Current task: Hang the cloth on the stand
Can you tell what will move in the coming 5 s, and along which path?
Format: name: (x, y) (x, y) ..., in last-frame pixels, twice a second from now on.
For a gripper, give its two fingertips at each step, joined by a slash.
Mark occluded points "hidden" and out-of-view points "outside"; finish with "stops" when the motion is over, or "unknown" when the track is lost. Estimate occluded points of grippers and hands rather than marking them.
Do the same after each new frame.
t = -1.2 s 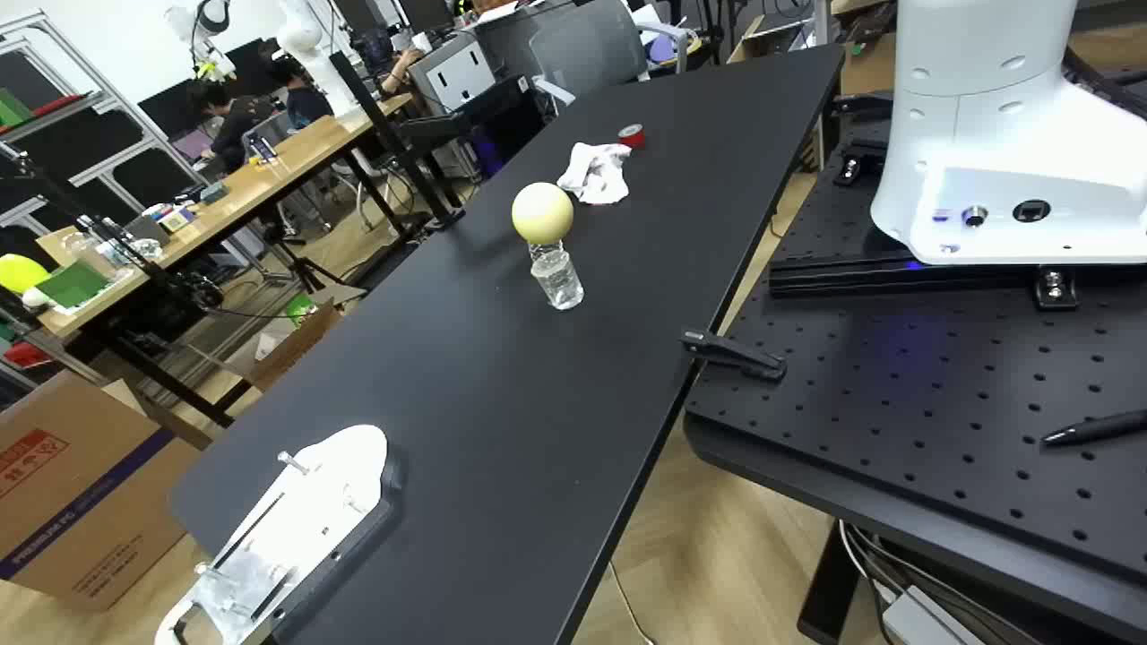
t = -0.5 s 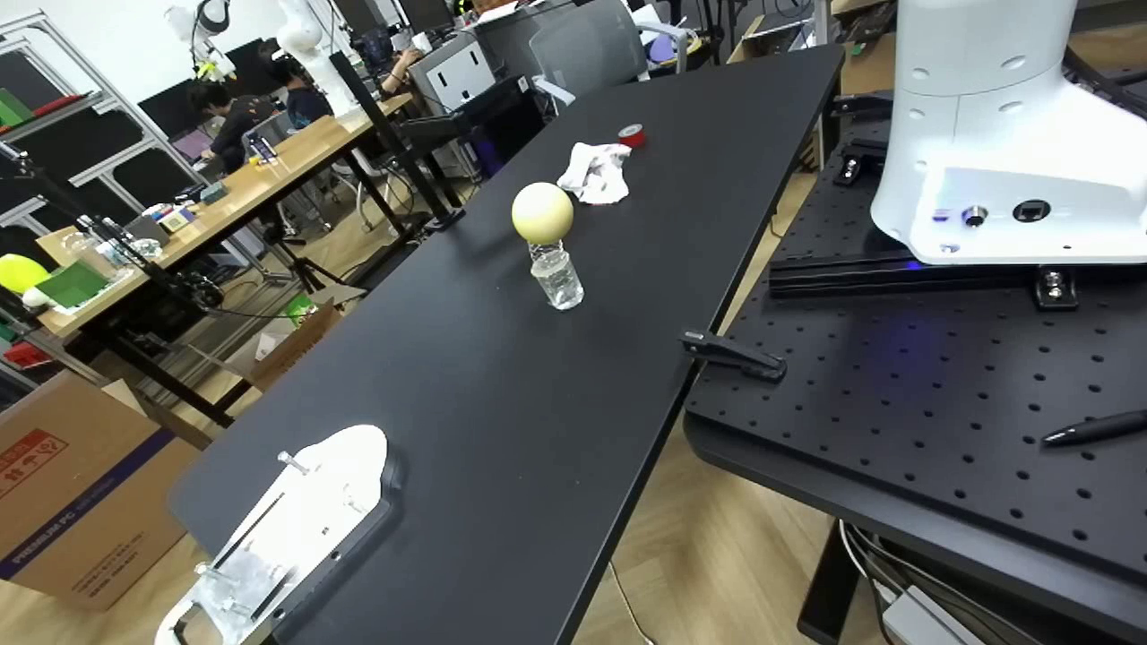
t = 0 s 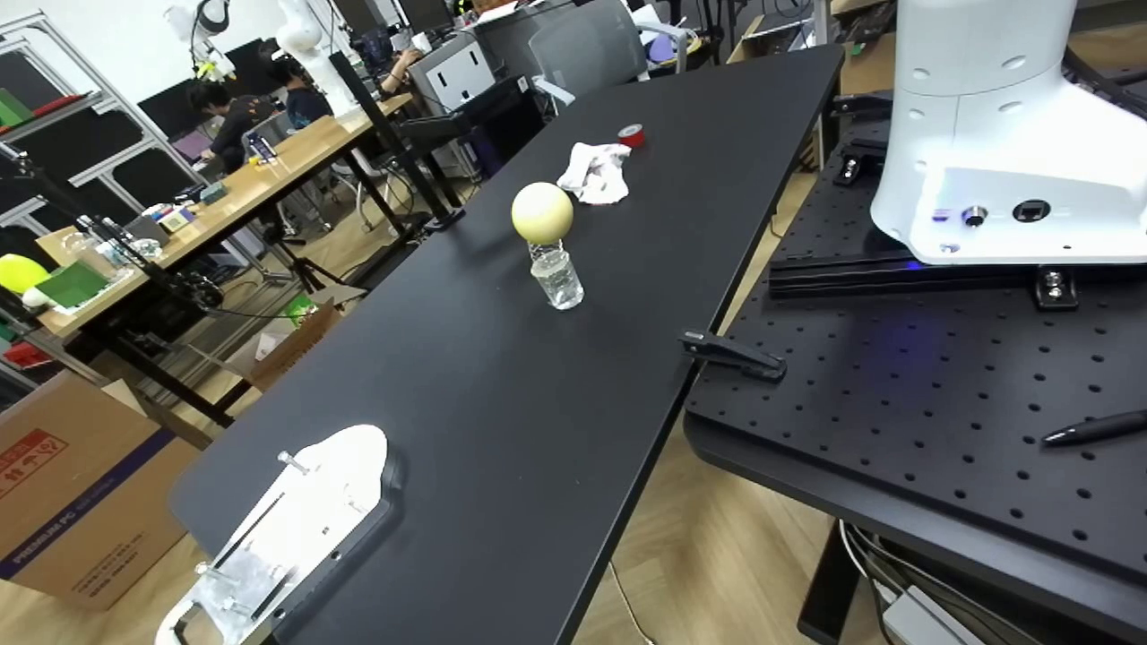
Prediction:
black robot gripper: outside outside outside outside outside (530, 44)/(547, 15) (548, 85)/(564, 53) (566, 118)/(579, 89) (573, 137)/(584, 107) (578, 156)/(589, 127) (582, 163)/(590, 144)

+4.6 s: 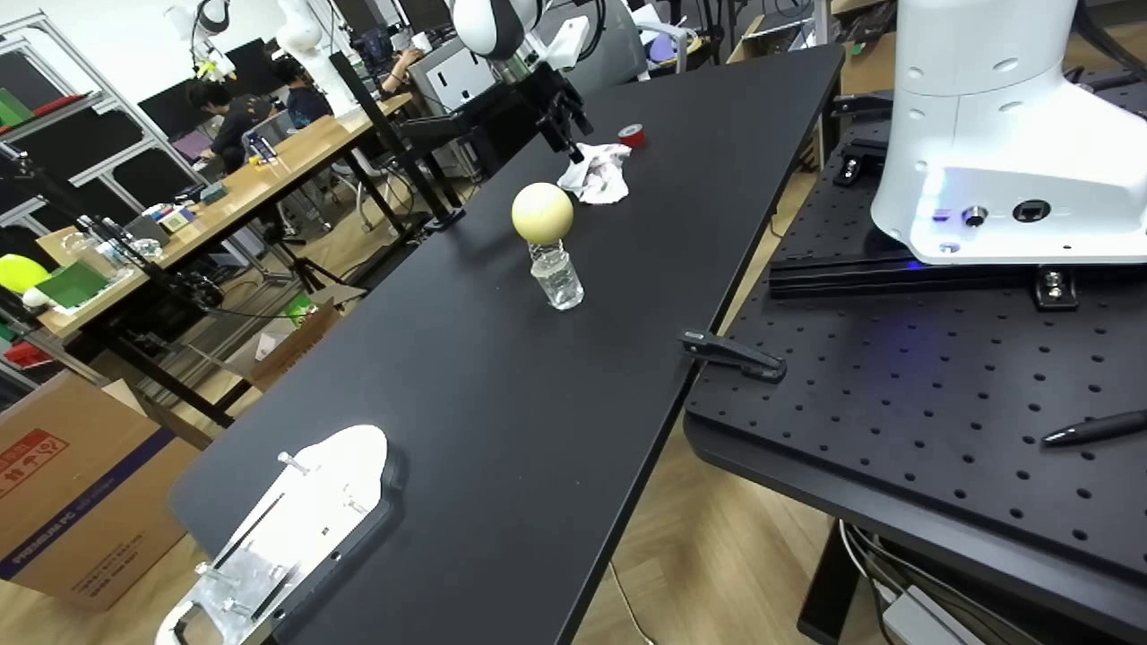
white cloth: (595, 174) (594, 174) (591, 170) (563, 135) (503, 90) (444, 72) (426, 84) (433, 99) (442, 114) stops
black robot gripper: (579, 159)/(590, 131) (583, 163)/(590, 147) (583, 162)/(586, 156) (553, 116)/(556, 111) (493, 62)/(498, 58) (429, 49)/(434, 46) (407, 70)/(412, 66) (415, 88)/(420, 83) (428, 104)/(434, 99) (437, 113)/(442, 107) (439, 115)/(446, 99)

